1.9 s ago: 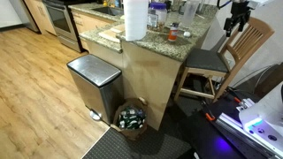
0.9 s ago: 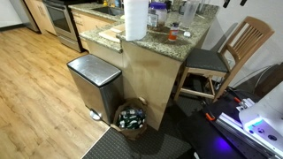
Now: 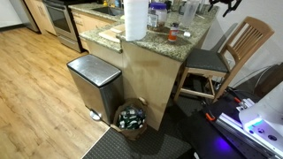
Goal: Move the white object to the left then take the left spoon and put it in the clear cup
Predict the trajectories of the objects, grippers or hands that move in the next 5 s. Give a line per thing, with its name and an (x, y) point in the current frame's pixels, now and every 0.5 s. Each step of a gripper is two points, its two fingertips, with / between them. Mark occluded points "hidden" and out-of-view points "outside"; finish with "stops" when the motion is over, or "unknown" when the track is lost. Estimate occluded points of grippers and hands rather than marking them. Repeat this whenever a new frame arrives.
gripper: (223, 16)/(209, 11) (211, 21)/(199, 14) (205, 25)/(194, 19) (201, 30)/(190, 24) (197, 32)/(187, 26) (194, 35)/(184, 29) (193, 37)/(185, 33) (191, 35)/(188, 33) (190, 32)/(190, 32) (194, 32)/(188, 29) (198, 29)/(188, 23)

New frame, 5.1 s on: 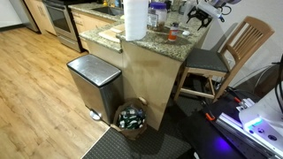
small white earbud case: (186, 33) (186, 33) (186, 33) (186, 33) (186, 33) (186, 33) (186, 33) (186, 33) (188, 34) (187, 33) (185, 26)
gripper: (198, 30)/(188, 23) (193, 31)/(184, 24) (193, 33)/(184, 26) (192, 35)/(183, 27) (192, 36)/(183, 29) (194, 37)/(184, 31) (194, 37)/(184, 31) (194, 37)/(184, 31) (192, 36)/(187, 33) (190, 35)/(185, 32) (185, 31)/(181, 28)

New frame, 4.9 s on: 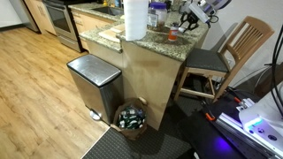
small white earbud case: (182, 30) (193, 15) hidden (190, 0) (188, 13) (186, 28) (187, 38) (185, 46) (184, 48) (183, 49) (182, 48)
gripper: (184, 32)/(180, 28) (197, 20)/(192, 16) outside outside (189, 21)/(183, 16) (188, 30)/(183, 25) (189, 40)/(183, 36) (187, 48)/(182, 44) (186, 51)/(181, 47) (185, 50)/(180, 47) (183, 49)/(179, 46)

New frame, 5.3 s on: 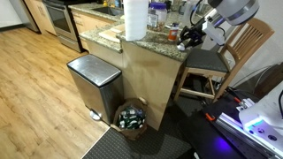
gripper: (183, 48)/(178, 45) (185, 48)/(176, 42) (186, 48)/(175, 41) (187, 47)/(175, 41) (188, 39)/(175, 32) (195, 10)/outside outside outside outside outside outside

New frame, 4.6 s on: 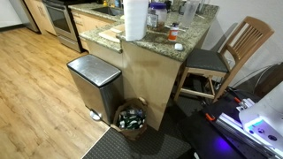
gripper: outside outside outside outside/(209, 6) (206, 6)/(200, 12) (204, 7)/(199, 13) (204, 8)/(199, 14) (204, 11)/(200, 16) (192, 17)/(189, 23) (189, 18)/(187, 24) (178, 19)/(175, 25)

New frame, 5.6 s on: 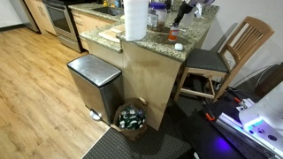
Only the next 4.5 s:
gripper: (175, 21)/(173, 27) (174, 22)/(172, 27) (174, 23)/(171, 28) (173, 26)/(170, 30) (172, 26)/(170, 30) (171, 26)/(168, 30) (172, 27)/(167, 29) (176, 25)/(172, 30) (177, 25)/(173, 30) (173, 26)/(169, 30)

